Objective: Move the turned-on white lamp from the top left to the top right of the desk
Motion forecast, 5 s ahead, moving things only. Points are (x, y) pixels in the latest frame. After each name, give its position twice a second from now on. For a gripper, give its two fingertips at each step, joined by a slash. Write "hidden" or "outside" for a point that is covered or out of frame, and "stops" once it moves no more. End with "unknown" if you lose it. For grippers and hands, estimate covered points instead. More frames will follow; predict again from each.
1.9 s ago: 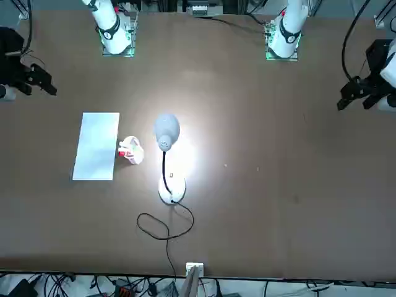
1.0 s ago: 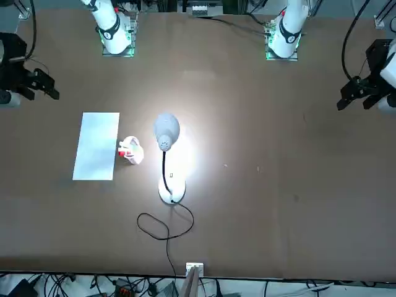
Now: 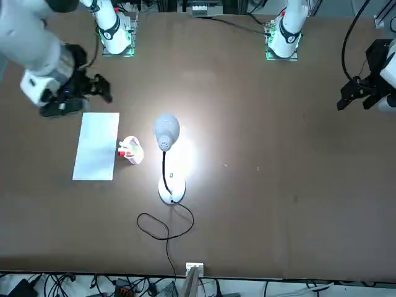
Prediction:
white desk lamp: (170, 159) (170, 159) (170, 159) (170, 159) (170, 159) (170, 159) (169, 160) (165, 163) (136, 175) (82, 185) (21, 184)
left gripper: (110, 101)/(86, 105) (150, 95)/(127, 101) (169, 115)/(147, 116) (172, 128)/(150, 130) (173, 138)/(152, 139) (174, 145)/(154, 146) (173, 149)/(155, 150) (165, 157)/(146, 157) (129, 176)/(110, 172) (101, 189)/(82, 181) outside

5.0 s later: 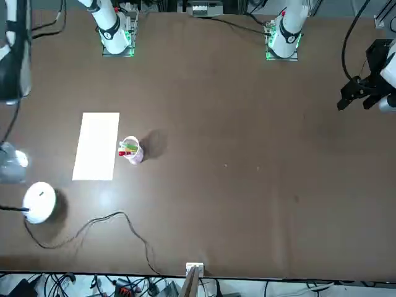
white desk lamp: (21, 184) (19, 164) (18, 156) (23, 161) (35, 164) (35, 168) (36, 173) (36, 176) (36, 177) (35, 176) (35, 174)
left gripper: outside outside outside outside (5, 179)/(1, 167) (6, 183)/(2, 171) (8, 187)/(3, 174) (9, 189)/(3, 175) (11, 187)/(4, 174) (13, 186)/(5, 173) (14, 183)/(7, 170)

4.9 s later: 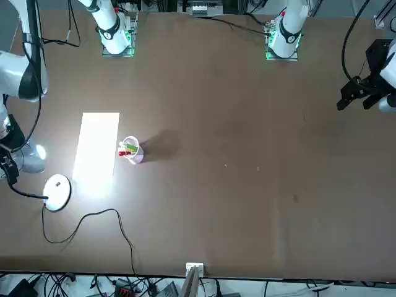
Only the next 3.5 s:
left gripper: (14, 183)/(6, 171) (16, 181)/(8, 169) (20, 178)/(11, 165) (20, 175)/(13, 160) (13, 170)/(10, 153) (12, 152)/(5, 142) (24, 121)/(7, 116) (41, 101)/(17, 101)

